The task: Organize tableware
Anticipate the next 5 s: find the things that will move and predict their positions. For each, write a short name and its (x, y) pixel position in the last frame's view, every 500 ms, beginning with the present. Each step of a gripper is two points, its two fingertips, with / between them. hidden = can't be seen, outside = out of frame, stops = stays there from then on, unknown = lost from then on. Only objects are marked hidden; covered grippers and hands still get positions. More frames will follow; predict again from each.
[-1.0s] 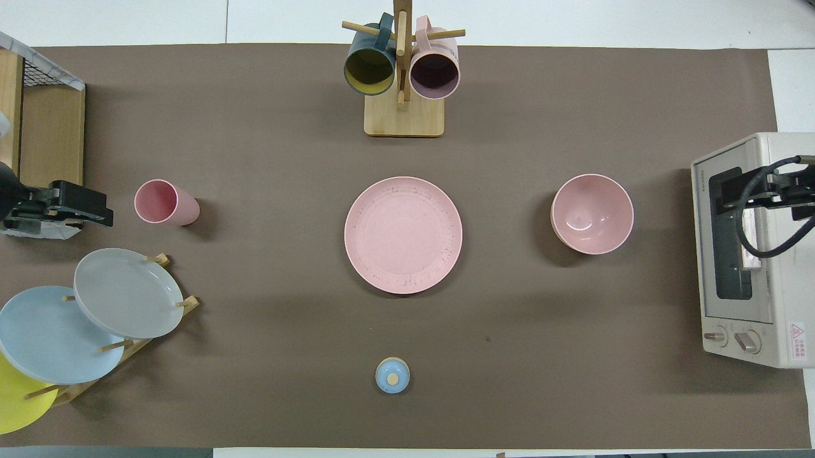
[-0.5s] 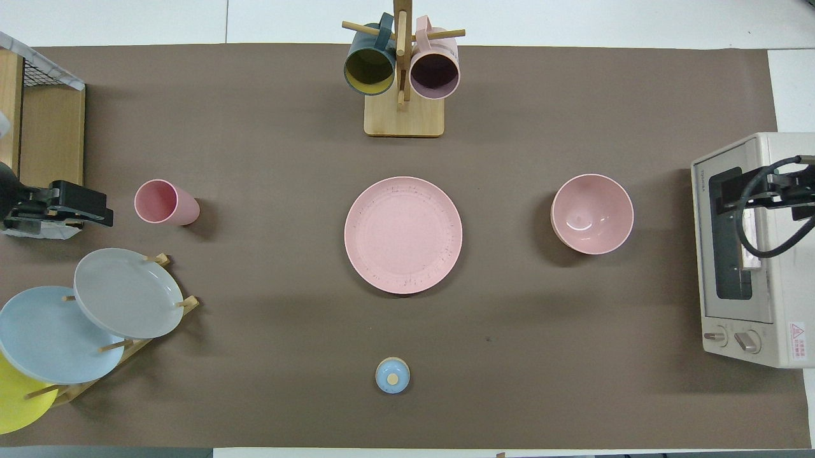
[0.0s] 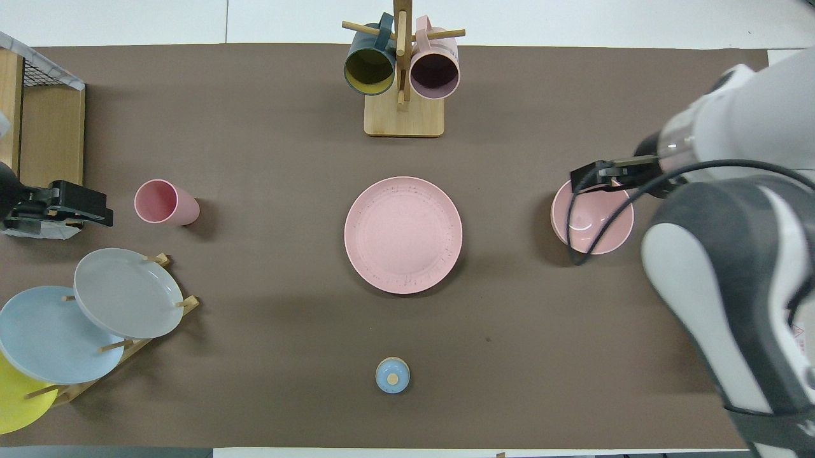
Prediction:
pink bowl: (592, 214) hidden hidden hidden hidden (441, 221) (407, 234) (404, 237) (404, 237) hidden (404, 237)
pink cup: (166, 202) (166, 202) (166, 202) (166, 202) (166, 202) (166, 202) (166, 202) (166, 202) (165, 202) (162, 200) (196, 184)
robot's left gripper: (105, 217)/(35, 225) (105, 217)/(35, 225) (105, 217)/(35, 225) (104, 217)/(35, 225) (101, 217)/(32, 225) (131, 192)/(70, 201) (183, 177)/(135, 185) (194, 184)/(147, 194) (192, 193)/(166, 198) (179, 193)/(177, 193) (214, 169)/(211, 170)
robot's right gripper: (639, 184)/(579, 188) (566, 196)/(519, 199) (561, 214)/(526, 217) (564, 219)/(543, 222) (538, 215)/(536, 216) (414, 222)/(412, 222) (368, 237)/(366, 237) (367, 238)/(364, 238) (377, 237)/(363, 237) (442, 190)/(410, 189) (690, 167)/(619, 165)

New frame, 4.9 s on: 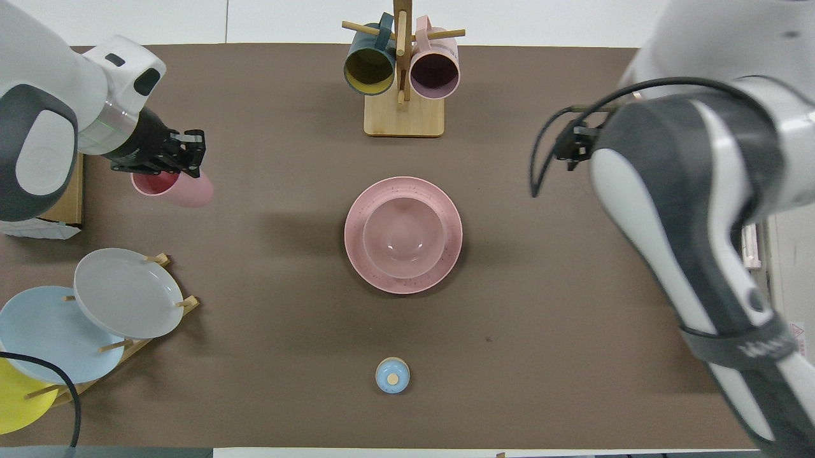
pink cup: (171, 181) (289, 196) (375, 220) hidden hidden hidden hidden hidden (405, 237) stops
robot's left gripper: (191, 170)/(188, 171) (334, 182)/(331, 184) (407, 203)/(405, 204) (415, 222)/(412, 223) (416, 228)/(414, 229) (414, 227)/(412, 228) (420, 228)/(411, 232) (433, 216)/(389, 238) (322, 185)/(264, 207) (144, 188)/(76, 198) (113, 190)/(44, 198)
robot's right gripper: (633, 165)/(568, 163) (760, 207)/(686, 205) (770, 221)/(699, 218) (774, 220)/(703, 216) (775, 217)/(705, 214) (791, 216)/(722, 212) (798, 216)/(728, 212) (799, 215)/(728, 211) (798, 212)/(727, 208) stops

